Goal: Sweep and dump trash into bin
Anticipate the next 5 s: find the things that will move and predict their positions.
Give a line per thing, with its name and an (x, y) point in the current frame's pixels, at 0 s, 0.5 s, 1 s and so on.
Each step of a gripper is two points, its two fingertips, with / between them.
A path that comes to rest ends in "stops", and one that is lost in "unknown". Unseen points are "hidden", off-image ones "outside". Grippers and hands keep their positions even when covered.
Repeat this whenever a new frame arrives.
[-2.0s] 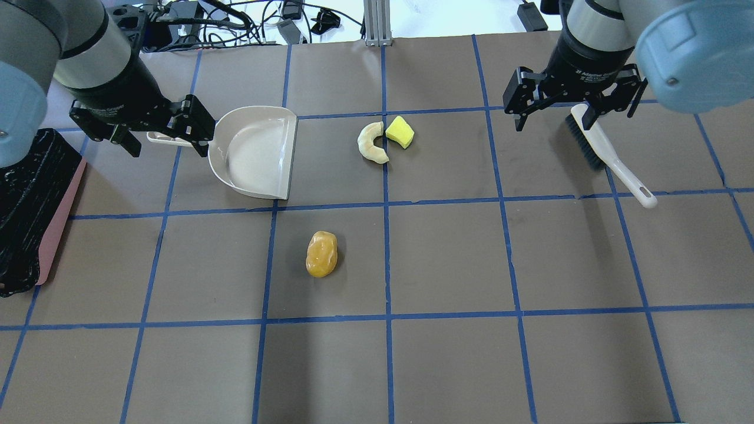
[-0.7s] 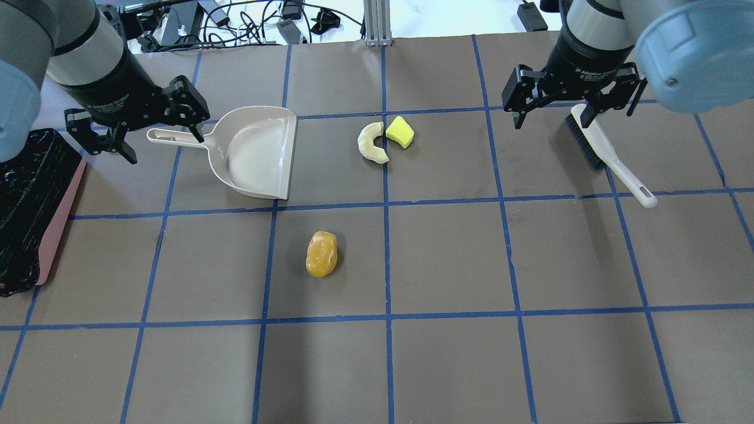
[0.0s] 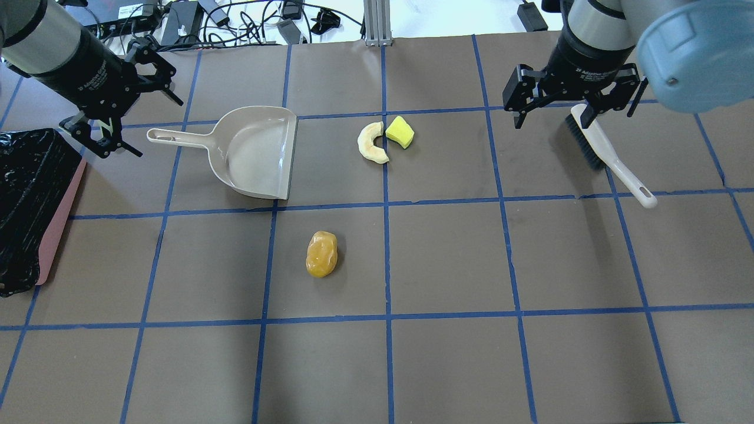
beige dustpan: (244, 150) (244, 150) (244, 150) (244, 150) (244, 150) (244, 150) (244, 149) (242, 146) (241, 143) (240, 125) (262, 114)
robot's left gripper: (142, 153)/(178, 107) (133, 154)/(155, 113) (129, 135)/(141, 96) (142, 121)/(153, 88) (164, 138)/(173, 107) (160, 155)/(170, 123) (161, 156)/(171, 130) (176, 148)/(180, 136) (173, 144)/(178, 133) (170, 127)/(172, 115) (188, 112)/(189, 100)
robot's right gripper: (519, 124)/(580, 124) (532, 124)/(592, 122) (581, 131)/(637, 128) (601, 157)/(651, 150) (620, 179)/(662, 164) (620, 192)/(656, 176) (617, 195)/(653, 181) (616, 194)/(651, 181) (617, 194)/(653, 183) (615, 199)/(647, 189) (620, 195)/(643, 188)

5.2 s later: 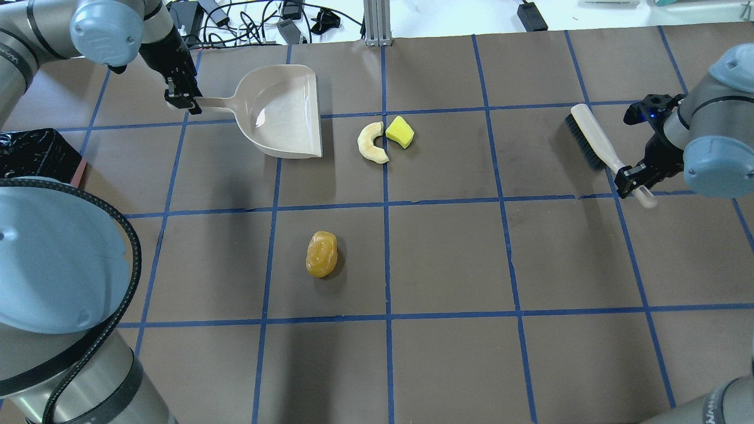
beige dustpan: (270, 111) (293, 133) (304, 135) (313, 135) (319, 136) (325, 138) (329, 139) (336, 141) (344, 146) (345, 146) (331, 140)
white hand brush with black bristles: (606, 151) (602, 152) (575, 141) (544, 129) (502, 130) (454, 138) (425, 148) (398, 156) (384, 158) (422, 139) (454, 127)
pale curved banana-like piece: (371, 143) (371, 143) (372, 143) (373, 143) (376, 143) (380, 144) (377, 142) (360, 144) (339, 149) (342, 148) (323, 142)
yellow sponge piece: (399, 132) (399, 132) (399, 132) (399, 132) (400, 132) (401, 132) (394, 133) (376, 135) (357, 139) (361, 135) (345, 130)
robot's left gripper: (198, 114)/(199, 103) (225, 129)/(227, 119) (237, 132)/(239, 121) (248, 132)/(249, 122) (256, 136)/(257, 125) (260, 135)/(261, 124) (265, 134)/(266, 124) (270, 136)/(272, 125) (282, 144)/(285, 133) (284, 140)/(287, 129) (260, 135)/(264, 123)
robot's right gripper: (621, 194)/(643, 187) (625, 194)/(636, 190) (627, 184)/(638, 180) (572, 166)/(585, 163) (500, 175)/(513, 174) (454, 177)/(467, 176) (421, 187)/(434, 187) (388, 201)/(400, 201) (375, 196)/(388, 196) (417, 181)/(431, 180) (457, 168)/(471, 166)

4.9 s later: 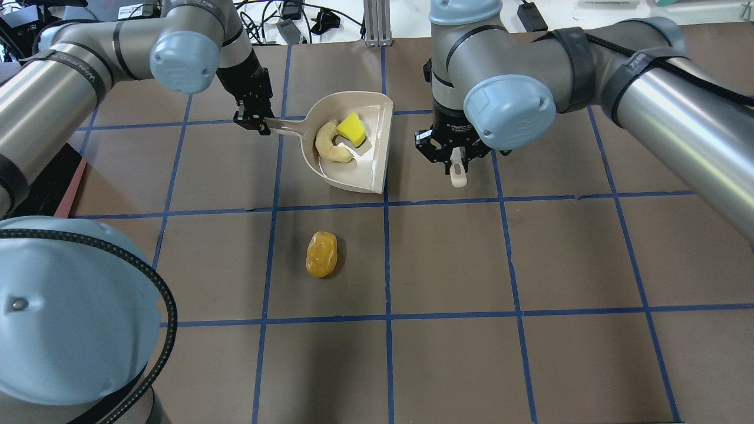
beige dustpan: (337, 139) (306, 142) (269, 172) (243, 207) (239, 223) (250, 236) (258, 245) (266, 242) (285, 238) (298, 236) (301, 234)
white hand brush with black bristles: (450, 128) (467, 124) (463, 153) (435, 201) (412, 240) (392, 268) (372, 283) (349, 283) (314, 276) (319, 262) (336, 261)
pale curved banana-like piece: (330, 141) (298, 146) (259, 174) (233, 206) (231, 223) (242, 238) (249, 246) (258, 244) hidden hidden (290, 236)
yellow sponge piece: (351, 130) (322, 132) (284, 160) (258, 194) (254, 211) (264, 225) (271, 233) (278, 229) hidden hidden hidden
orange potato-like lump: (322, 254) (322, 254) (322, 254) (322, 254) (322, 254) (322, 254) (322, 254) hidden hidden hidden (302, 257)
robot's left gripper: (266, 135)/(270, 123) (229, 136)/(235, 124) (188, 162)/(196, 149) (159, 196)/(167, 183) (153, 216)/(159, 203) (173, 229)/(178, 215) (178, 243)/(183, 229) (189, 240)/(193, 227) (207, 240)/(211, 226) (226, 234)/(231, 220) (225, 224)/(231, 211)
robot's right gripper: (449, 170)/(463, 169) (472, 166)/(486, 164) (466, 196)/(481, 195) (434, 243)/(449, 243) (406, 276)/(420, 276) (388, 298)/(402, 299) (363, 316)/(377, 318) (339, 327)/(353, 329) (298, 323)/(312, 325) (302, 307)/(316, 309) (323, 306)/(338, 307)

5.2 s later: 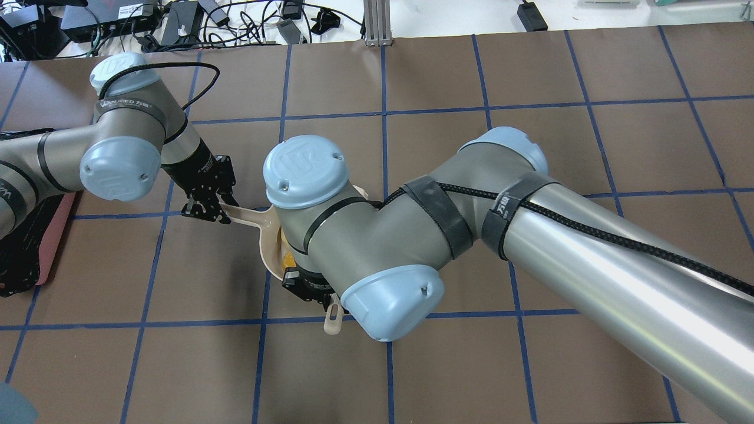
beige dustpan: (302, 233) (297, 219) (257, 188) (191, 163) (125, 140) (66, 136) (20, 148) (2, 161) hidden hidden hidden
white hand brush with black bristles: (343, 261) (370, 238) (417, 185) (489, 138) (564, 117) (599, 133) (607, 146) (607, 151) (604, 152) stops
pale curved banana-like piece: (290, 236) (290, 210) (251, 178) (187, 156) (122, 136) (61, 133) hidden hidden hidden hidden hidden
yellow sponge piece: hidden hidden (276, 182) (210, 160) (145, 138) (84, 135) (27, 144) hidden hidden hidden hidden
orange potato-like lump: (302, 257) (297, 243) (255, 216) (191, 193) (127, 171) (65, 168) (17, 183) hidden hidden hidden hidden
robot's left gripper: (228, 224)/(235, 211) (222, 209)/(228, 195) (178, 187)/(185, 173) (112, 171)/(118, 157) (43, 154)/(49, 141) outside outside outside outside outside outside
robot's right gripper: (330, 307)/(345, 308) (356, 290)/(372, 290) (408, 233)/(423, 232) (485, 174)/(499, 172) (575, 160)/(589, 158) (618, 171)/(631, 170) (616, 188)/(629, 188) (616, 190)/(629, 190) (613, 193)/(626, 192) (613, 189)/(626, 188) (613, 186)/(627, 185)

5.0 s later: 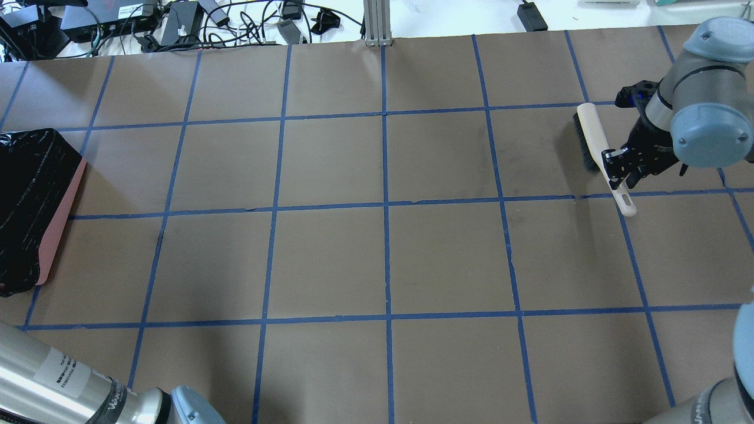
beige dustpan: hidden hidden hidden hidden hidden (44, 123) (126, 117) (194, 123) (226, 136) (234, 147) (236, 151)
pale curved banana-like piece: hidden (7, 197) (21, 169) (25, 158) hidden hidden (26, 158) stops
robot's left gripper: outside outside outside outside outside outside (51, 109)/(55, 97) (122, 120)/(125, 108) (159, 136)/(162, 125) (167, 146)/(170, 135) (172, 161)/(175, 150)
robot's right gripper: (613, 186)/(627, 185) (607, 181)/(631, 180) (609, 153)/(645, 151) (595, 129)/(642, 126) (578, 118)/(635, 114) (559, 120)/(620, 118) (524, 129)/(585, 130) (517, 133)/(579, 133) stops

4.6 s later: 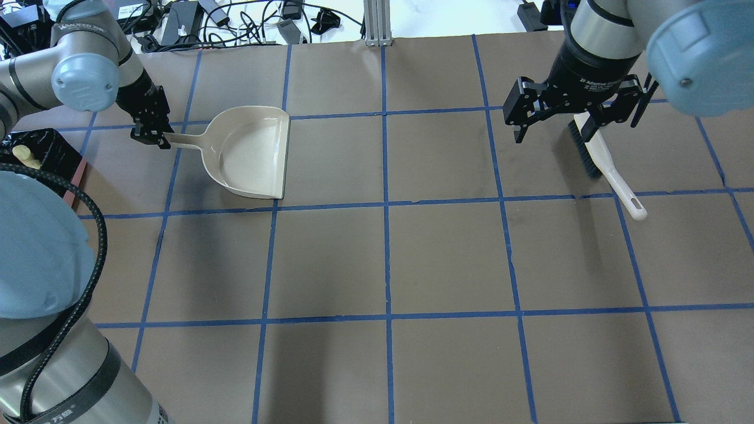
robot's left gripper: (167, 149)/(171, 138) (173, 163)/(176, 151) (168, 159)/(171, 147) (165, 162)/(170, 141) (164, 155)/(170, 131) (155, 132)/(166, 93) (154, 108)/(182, 71) (159, 86)/(205, 61) (167, 86)/(222, 77) (191, 106)/(248, 101) (179, 122)/(238, 123)

